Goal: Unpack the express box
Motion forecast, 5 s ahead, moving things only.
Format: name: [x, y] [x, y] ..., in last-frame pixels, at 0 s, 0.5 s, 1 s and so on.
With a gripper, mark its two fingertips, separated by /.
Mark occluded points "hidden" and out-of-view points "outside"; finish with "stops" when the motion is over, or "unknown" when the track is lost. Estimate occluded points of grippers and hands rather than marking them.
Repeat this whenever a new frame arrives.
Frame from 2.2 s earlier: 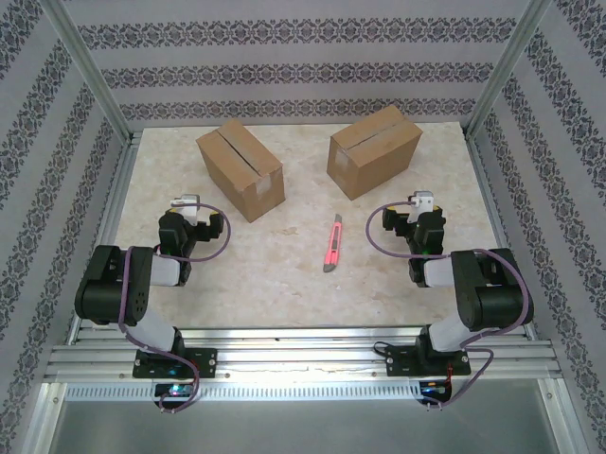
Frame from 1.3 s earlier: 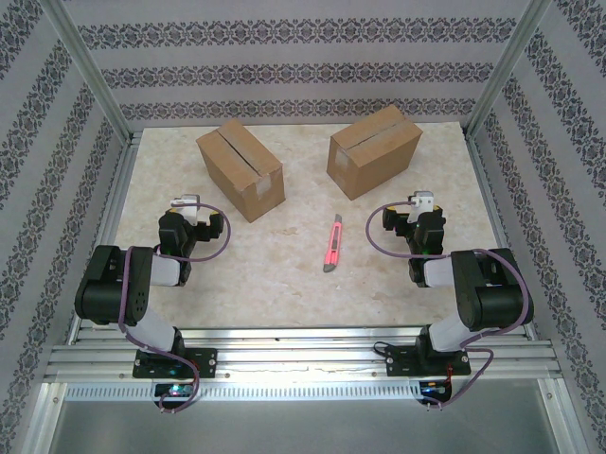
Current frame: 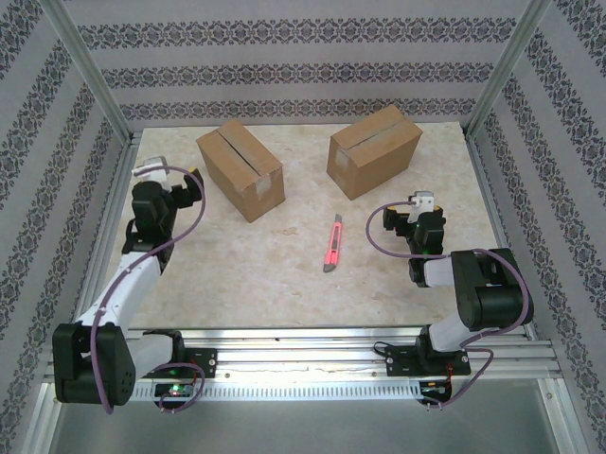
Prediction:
taped cardboard box: [241, 171] [241, 171] [241, 171] [241, 171] [241, 171] [244, 173] [260, 191] [270, 201] [276, 206] [281, 203] [283, 203]
robot's left gripper: [156, 179]/[191, 171] [159, 183]/[193, 170] [181, 191]/[211, 176] [199, 183]/[224, 166] [212, 175]/[234, 158] [223, 179]/[243, 161] [243, 201]/[265, 186] [250, 214]/[274, 201] [255, 217]/[278, 204] [262, 218]/[285, 206] [262, 217]/[285, 205]
robot's right gripper: [392, 205]/[425, 206] [393, 205]/[425, 206] [374, 167]/[409, 164] [287, 152]/[311, 147] [259, 148]/[277, 148] [258, 154]/[271, 155] [277, 170]/[289, 172] [286, 186]/[299, 189] [289, 188]/[303, 192] [289, 179]/[313, 188] [319, 172]/[346, 181]

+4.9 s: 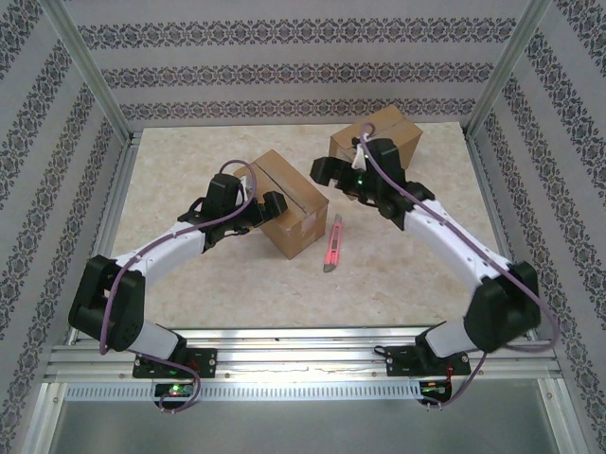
pink utility knife: [332, 243] [332, 243] hidden hidden hidden hidden hidden [341, 207] [334, 209] [333, 205] [320, 184]
robot's left gripper: [262, 218]/[285, 205] [259, 190]/[283, 181] [238, 191]/[267, 187] [233, 193]/[264, 190] [233, 193]/[264, 191] [240, 196]/[269, 195] [287, 195]/[312, 196] [320, 186]/[341, 187] [328, 187]/[338, 187] [333, 183]/[334, 183] [303, 139]/[303, 139]
robot's right gripper: [314, 168]/[340, 177] [327, 239]/[356, 242] [321, 260]/[345, 262] [328, 260]/[345, 262] [333, 260]/[343, 261] [333, 254]/[342, 255] [345, 234]/[354, 234] [339, 235]/[347, 235] [333, 233]/[341, 232] [326, 230]/[348, 229] [321, 200]/[338, 203]

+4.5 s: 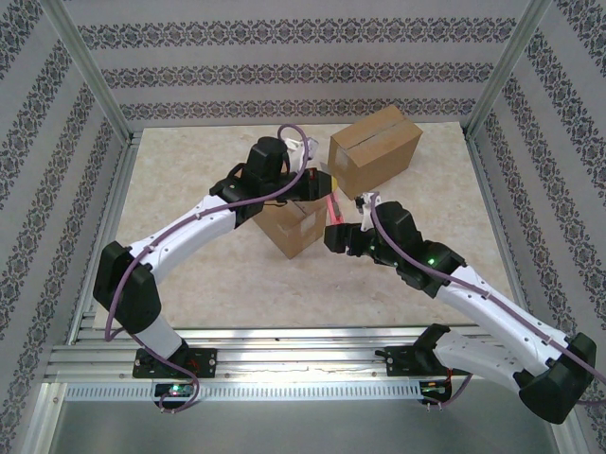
pink utility knife: [333, 205] [320, 184] [307, 164] [306, 161] [304, 157] [302, 153] [298, 148] [292, 142] [294, 152] [289, 162] [284, 171]
robot's left gripper: [333, 184]/[334, 184] [303, 139]/[303, 139] [301, 141]/[301, 140] [300, 139]/[300, 138] [299, 138]/[299, 138] [298, 136]/[298, 135] [257, 145]/[273, 139] [224, 189]/[247, 177] [244, 207]/[262, 191] [253, 206]/[266, 191] [256, 208]/[267, 195]
robot's right gripper: [326, 231]/[348, 229] [321, 200]/[338, 203] [312, 186]/[318, 187] [313, 183]/[316, 184] [310, 178]/[313, 179] [310, 176]/[311, 176] [310, 172]/[312, 172] [300, 157]/[304, 156] [300, 164]/[304, 162] [298, 168]/[302, 166] [289, 181]/[293, 179]

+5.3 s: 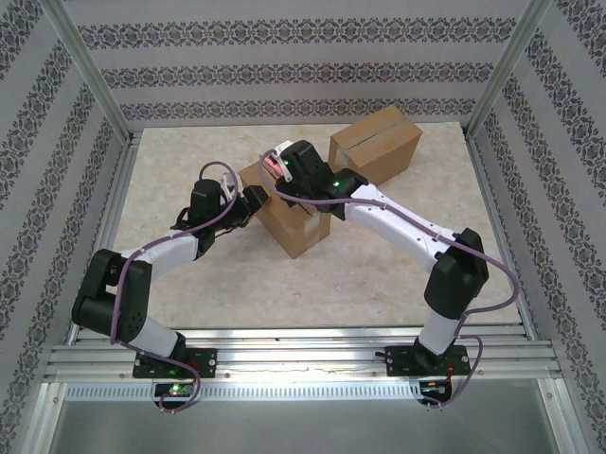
robot's right gripper: [285, 182]/[289, 180] [282, 181]/[287, 179] [283, 184]/[287, 181] [282, 184]/[286, 181] [281, 185]/[285, 182] [281, 188]/[286, 185] [284, 192]/[289, 189] [290, 198]/[294, 195] [299, 205]/[303, 203] [310, 217]/[314, 214] [325, 232]/[330, 229]

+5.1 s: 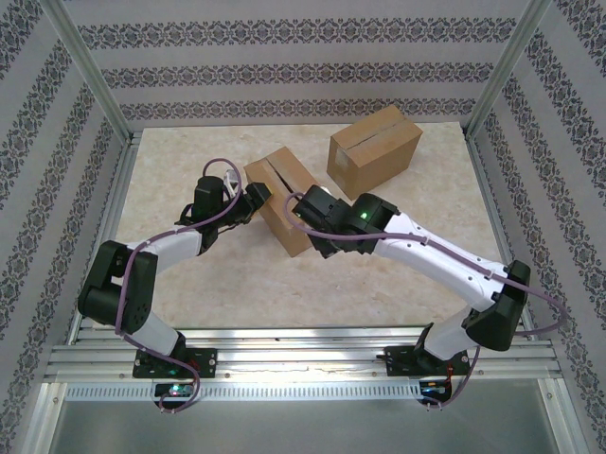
taped cardboard box: [291, 201] [292, 201] [292, 201] [288, 203] [284, 206] [283, 208] [284, 209] [284, 209] [285, 209] [293, 212] [293, 213]
robot's left gripper: [261, 204]/[270, 192] [261, 200]/[273, 187] [227, 148]/[243, 139] [225, 162]/[238, 155] [233, 181]/[246, 175] [217, 187]/[237, 179] [196, 175]/[223, 166] [219, 171]/[244, 166] [236, 183]/[260, 181] [249, 187]/[272, 186] [243, 191]/[268, 188]
robot's right gripper: [327, 235]/[332, 232] [338, 239]/[343, 237] [378, 228]/[383, 228] [354, 230]/[359, 230] [338, 213]/[342, 214] [339, 212]/[343, 212] [360, 215]/[365, 215] [372, 239]/[376, 241] [360, 249]/[363, 251] [360, 242]/[363, 243] [357, 238]/[360, 239]

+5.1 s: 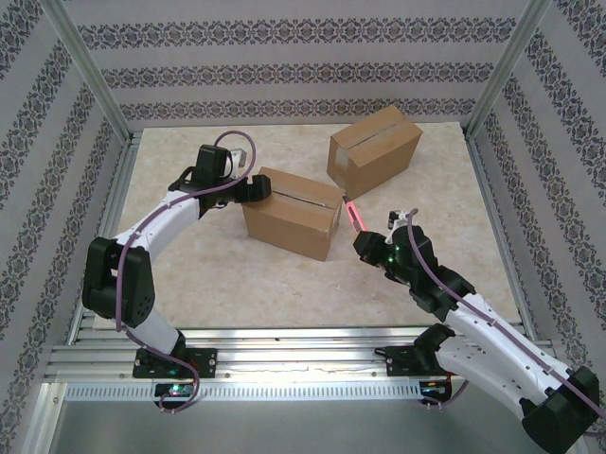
taped cardboard box: [293, 213] [288, 214] [283, 212] [283, 209] [282, 208] stops
pink utility knife: [356, 219] [351, 218] [346, 218] [346, 218] [345, 221] [343, 223] [341, 218] stops
robot's right gripper: [356, 237]/[359, 238] [353, 236]/[356, 238] [343, 233]/[346, 235] [348, 235]/[351, 237] [346, 241]/[349, 242] [345, 240]/[348, 241] [342, 235]/[345, 237] stops

